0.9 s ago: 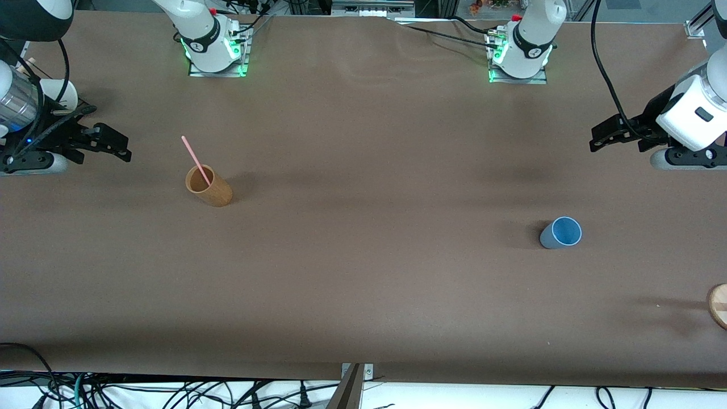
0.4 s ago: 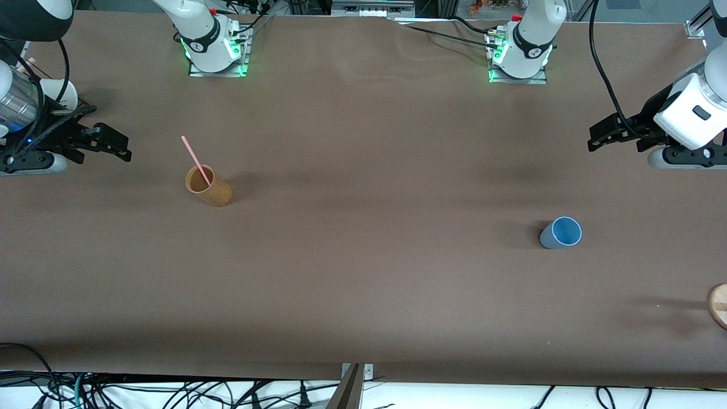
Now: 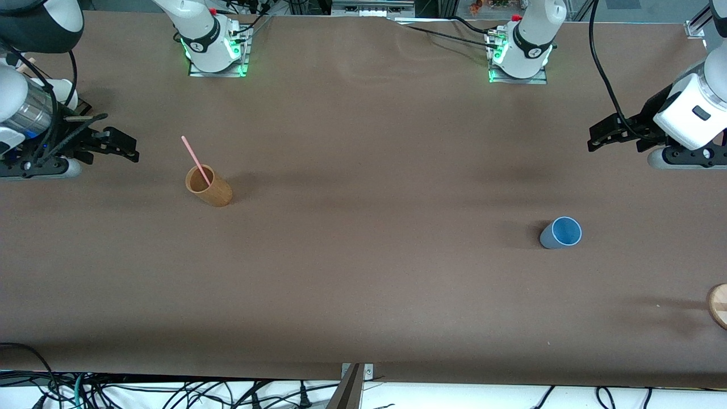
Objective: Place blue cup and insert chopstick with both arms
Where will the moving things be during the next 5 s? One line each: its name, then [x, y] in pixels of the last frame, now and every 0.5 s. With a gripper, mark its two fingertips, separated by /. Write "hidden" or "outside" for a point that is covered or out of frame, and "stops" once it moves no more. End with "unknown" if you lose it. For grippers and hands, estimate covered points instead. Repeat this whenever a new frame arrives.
blue cup: [560, 233] [560, 233] [560, 233] [560, 233] [560, 233] [560, 233] [560, 233] [560, 233] [559, 228] [535, 220] [444, 198]
pink chopstick: [201, 169] [201, 169] [201, 169] [201, 169] [201, 169] [201, 169] [200, 170] [199, 170] [201, 170] [198, 167] [187, 150]
robot's left gripper: [590, 147]/[635, 147] [590, 147]/[635, 148] [589, 150]/[634, 151] [591, 166]/[633, 164] [578, 203]/[615, 201] [580, 226]/[612, 227] [573, 229]/[605, 230] [561, 229]/[590, 230] [567, 228]/[575, 228] [556, 221]/[558, 222] [453, 198]/[455, 198]
robot's right gripper: [93, 159]/[135, 158] [95, 159]/[137, 157] [111, 156]/[151, 153] [136, 162]/[172, 160] [168, 163]/[200, 160] [182, 160]/[202, 158] [191, 157]/[200, 157] [194, 157]/[197, 157] [196, 157]/[199, 156] [188, 145]/[191, 145] [177, 127]/[180, 127]

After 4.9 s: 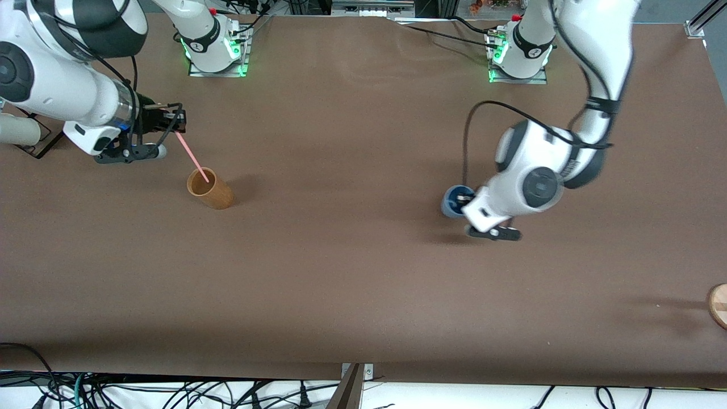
blue cup: [458, 201] [391, 189] [363, 195] [353, 197] stops
pink chopstick: [189, 152] [184, 146] [206, 156] [236, 163] [269, 169] [302, 175] [326, 174] [347, 172] [356, 174] [359, 177] [361, 180]
robot's left gripper: [473, 204]/[474, 204] [402, 187]/[404, 187] [372, 190]/[374, 189] [364, 192]/[366, 192] [360, 201]/[380, 197] [429, 201]/[466, 197] [547, 177]/[586, 170] [566, 146]/[605, 139] [585, 131]/[627, 130] stops
robot's right gripper: [179, 129]/[183, 129] [175, 126]/[178, 125] [202, 140]/[206, 140] [223, 150]/[227, 150] [238, 149]/[241, 150] [293, 153]/[296, 154] [345, 165]/[348, 167] [354, 159]/[356, 161] [362, 161]/[364, 163] [355, 157]/[370, 171] [313, 152]/[340, 173]

